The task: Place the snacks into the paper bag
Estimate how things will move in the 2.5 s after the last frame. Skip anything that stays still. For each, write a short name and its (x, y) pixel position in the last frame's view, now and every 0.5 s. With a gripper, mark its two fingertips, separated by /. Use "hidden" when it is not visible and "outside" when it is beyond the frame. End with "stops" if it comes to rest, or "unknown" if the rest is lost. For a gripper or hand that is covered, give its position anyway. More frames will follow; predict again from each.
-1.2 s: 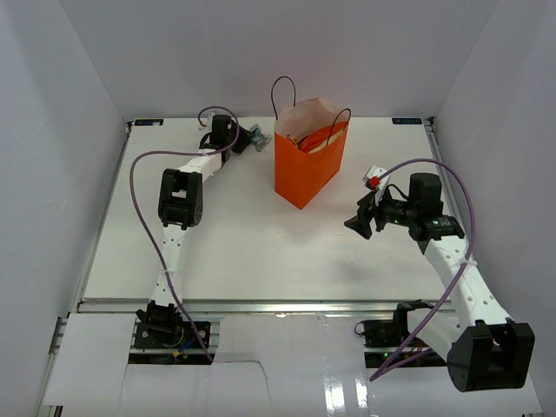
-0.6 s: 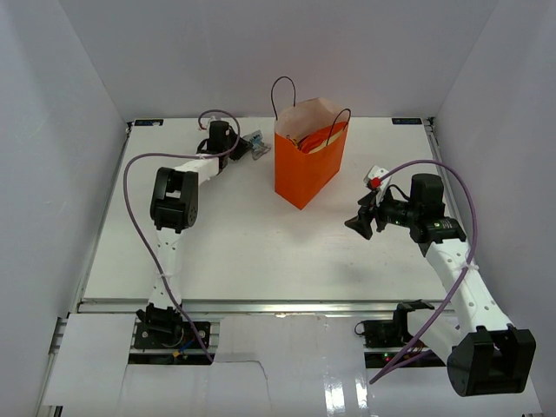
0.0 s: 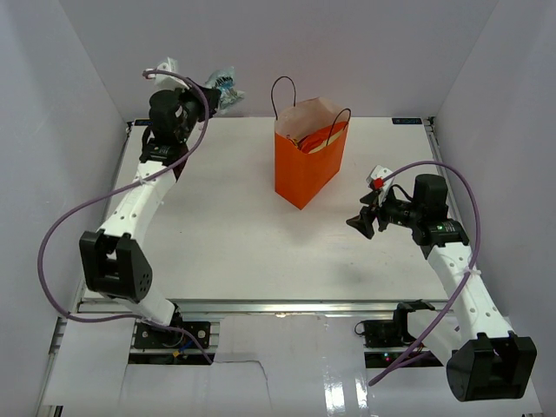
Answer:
silver and blue snack packet: (223, 89) (274, 94) (306, 122) (304, 134) stops
robot's left gripper: (219, 92)/(220, 92) (271, 90)/(273, 90) (290, 108)/(310, 110) (242, 144)/(269, 157) (233, 192)/(258, 206) (223, 197)/(249, 211)
robot's right gripper: (346, 220)/(360, 200) (349, 219)/(363, 199) (349, 220)/(363, 200) (357, 216)/(373, 197) (371, 213)/(394, 200) (388, 200)/(416, 196)

